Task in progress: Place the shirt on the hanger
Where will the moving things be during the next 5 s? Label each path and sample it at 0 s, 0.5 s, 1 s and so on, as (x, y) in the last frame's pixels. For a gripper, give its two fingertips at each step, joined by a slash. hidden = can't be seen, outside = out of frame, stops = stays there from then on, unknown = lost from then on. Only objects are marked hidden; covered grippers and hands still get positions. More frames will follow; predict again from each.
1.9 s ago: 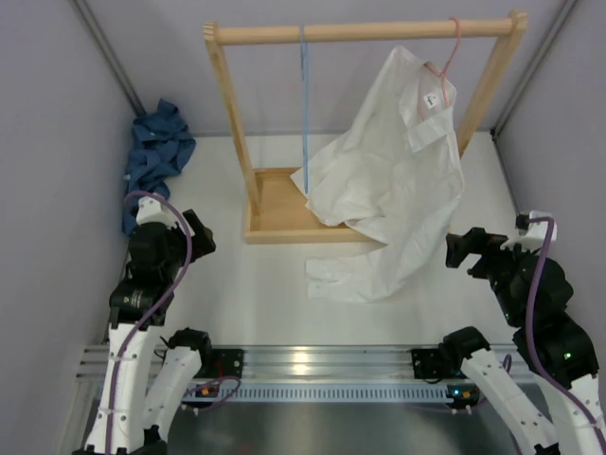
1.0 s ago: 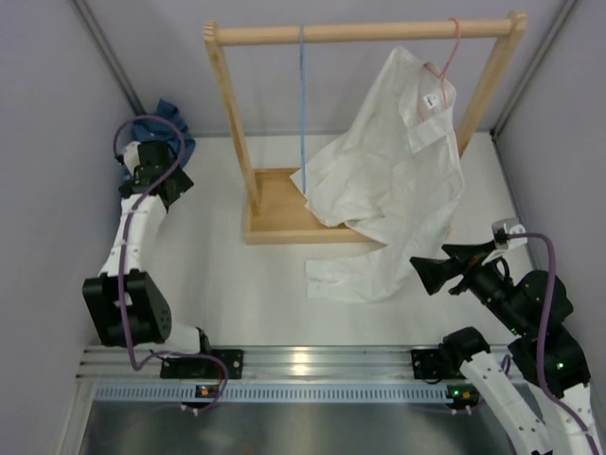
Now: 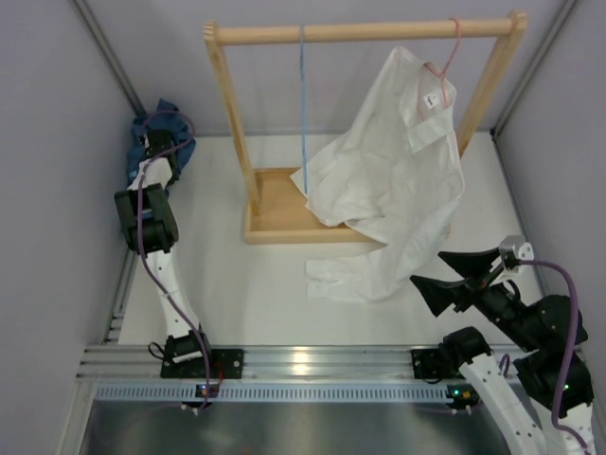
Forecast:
blue checked shirt: (156, 159) (157, 175) (230, 252) (248, 281) (248, 282) (248, 282) (248, 282) (248, 282) (266, 282) (278, 283) (295, 305)
robot's left gripper: (160, 188)/(160, 188) (164, 160)/(164, 160) (261, 209)/(261, 209) (333, 295)/(341, 301) (222, 248)/(259, 240) (180, 235)/(215, 216) (138, 260)/(173, 240) (148, 262)/(184, 245) (165, 249)/(201, 240) (155, 186)/(191, 190) (283, 249)/(308, 261)
robot's right gripper: (412, 274)/(438, 252) (418, 264)/(447, 247) (418, 250)/(450, 236) (402, 272)/(425, 246) (385, 312)/(386, 275) (300, 359)/(306, 317) (297, 355)/(299, 323) (286, 337)/(286, 333) (270, 304)/(270, 304) (296, 245)/(296, 244) (339, 264)/(340, 263)

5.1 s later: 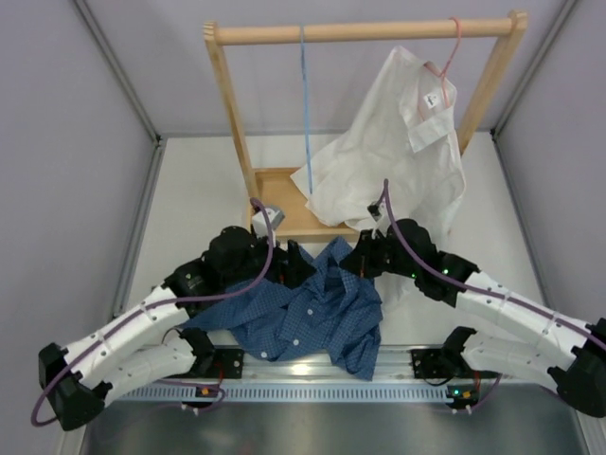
blue checked shirt: (297, 309) (297, 308) (295, 305) (295, 305) (295, 305) (294, 303) (279, 280) (292, 301) stops
robot's left gripper: (289, 255)/(314, 267) (307, 253)/(329, 264) (312, 254)/(312, 254) (291, 253)/(291, 253) (290, 255)/(291, 255) (284, 248)/(284, 248) (248, 205)/(249, 205) (297, 263)/(297, 263) (308, 265)/(308, 265) (301, 268)/(308, 272) (283, 239)/(309, 252)
robot's right gripper: (340, 263)/(341, 263) (341, 266)/(342, 266) (336, 267)/(354, 258) (331, 285)/(356, 262) (334, 281)/(345, 272) (342, 261)/(343, 261) (335, 228)/(335, 228) (371, 263)/(372, 262) (344, 269)/(359, 254) (338, 252)/(339, 251) (338, 238)/(338, 238)

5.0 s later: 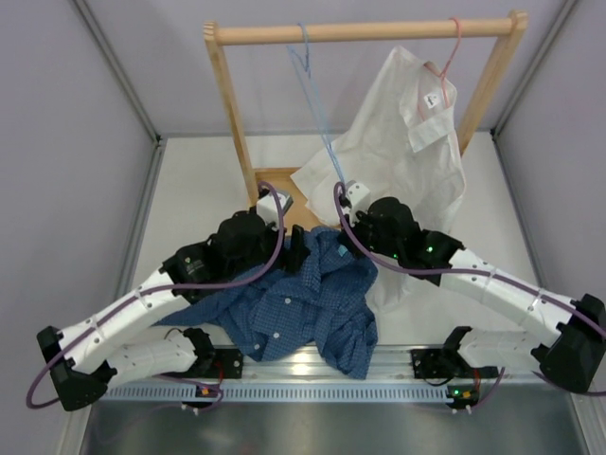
light blue wire hanger: (316, 109) (297, 111) (300, 104) (305, 107) (309, 111) (312, 106) (310, 107) (314, 105) (320, 99) (337, 126) (364, 173)
robot's left gripper: (282, 238)/(309, 251) (301, 257)/(316, 265) (298, 255)/(298, 255) (286, 261)/(286, 261) (285, 273)/(285, 273) (290, 279)/(290, 279) (293, 283)/(293, 283) (294, 284)/(294, 284) (294, 283)/(294, 283) (290, 271)/(290, 271) (288, 258)/(288, 258)
robot's right gripper: (338, 239)/(338, 238) (337, 240)/(337, 240) (337, 242)/(341, 239) (327, 202)/(359, 190) (307, 125)/(343, 118) (322, 143)/(332, 139) (330, 142)/(334, 140) (335, 141)/(336, 141) (339, 134)/(340, 133) (354, 145)/(354, 144) (382, 175)/(383, 175)

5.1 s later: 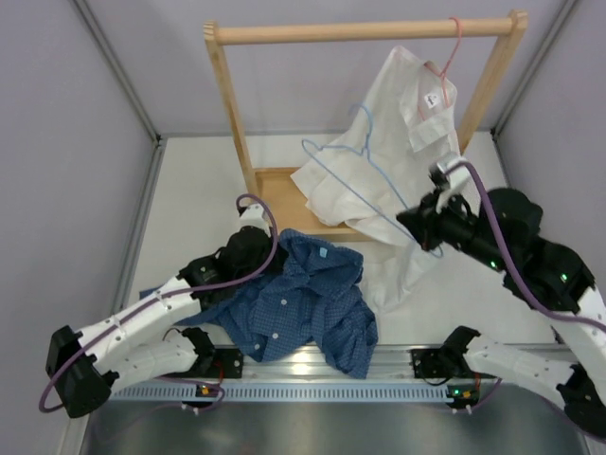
blue checked shirt: (289, 300) (289, 299) (289, 300) (288, 302) (286, 301) (285, 296) (282, 286) (284, 287) (284, 294) (284, 297) (284, 300)
light blue wire hanger: (369, 184) (371, 258) (361, 264) (343, 267) (327, 268) (324, 253) (326, 247) (329, 254) (324, 269) (321, 276) (320, 277)
robot's left gripper: (285, 253)/(285, 253) (287, 240)/(287, 240) (296, 246)/(296, 246) (305, 255)/(305, 255) (300, 263)/(300, 264) (301, 253)/(301, 253) (283, 215)/(307, 247) (306, 200)/(318, 246) (332, 234)/(328, 269) (335, 246)/(330, 275) (337, 259)/(334, 272)
robot's right gripper: (397, 214)/(397, 214) (404, 290)/(404, 290) (396, 290)/(396, 290) (369, 288)/(369, 287) (348, 287)/(348, 287) (348, 273)/(348, 273) (351, 271)/(351, 270) (357, 280)/(357, 279) (360, 291)/(360, 291) (360, 297)/(360, 297) (359, 298)/(359, 297)

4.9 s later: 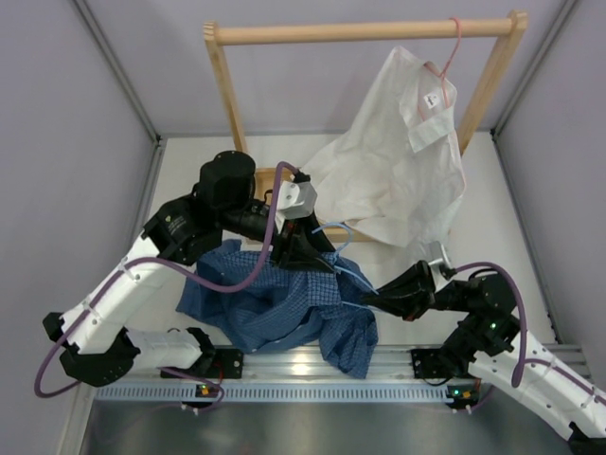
light blue wire hanger: (320, 278) (319, 277) (316, 274) (300, 240) (293, 235) (293, 238) (293, 236) (292, 237) (292, 239) (286, 248) (278, 256)
robot's left gripper: (338, 256)/(335, 270) (337, 264)/(336, 265) (330, 258)/(330, 259) (301, 212)/(302, 212) (297, 205)/(298, 206) (300, 208)/(301, 209) (297, 208)/(298, 208) (296, 209)/(297, 210) (296, 211)/(297, 212) (288, 221)/(289, 222) (278, 233)/(279, 234)
robot's right gripper: (360, 298)/(360, 297) (359, 299)/(359, 299) (364, 303)/(366, 261) (374, 266)/(385, 255) (336, 279)/(341, 280) (316, 283)/(322, 286) (318, 283)/(325, 287) (316, 284)/(322, 287) (312, 282)/(314, 282) (335, 255)/(335, 256) (346, 236)/(346, 236)

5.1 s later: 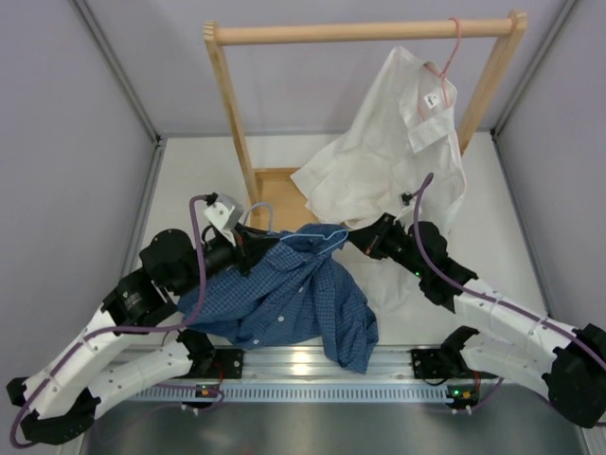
blue checked shirt: (283, 294) (283, 289) (287, 281) (294, 287) (303, 307) (304, 310) (302, 300) (302, 285) (306, 282) (308, 285) (307, 281)
light blue wire hanger: (276, 259) (279, 256) (282, 240) (297, 256) (321, 288) (327, 295) (335, 283) (340, 261) (350, 256) (369, 257) (367, 250)
robot's left gripper: (277, 236)/(278, 237) (273, 232)/(274, 233) (283, 211)/(284, 211) (298, 228)/(299, 229) (340, 272)/(340, 274) (340, 288)/(340, 290) (288, 211)/(311, 244) (221, 226)/(254, 229) (240, 231)/(240, 231) (214, 223)/(214, 223) (202, 206)/(202, 206)
robot's right gripper: (347, 233)/(348, 233) (349, 222)/(350, 222) (324, 261)/(324, 261) (355, 268)/(365, 258) (346, 273)/(351, 246) (329, 269)/(329, 269) (339, 249)/(340, 249) (350, 212)/(351, 211) (365, 210)/(366, 210) (399, 224)/(400, 223) (404, 208)/(405, 207)

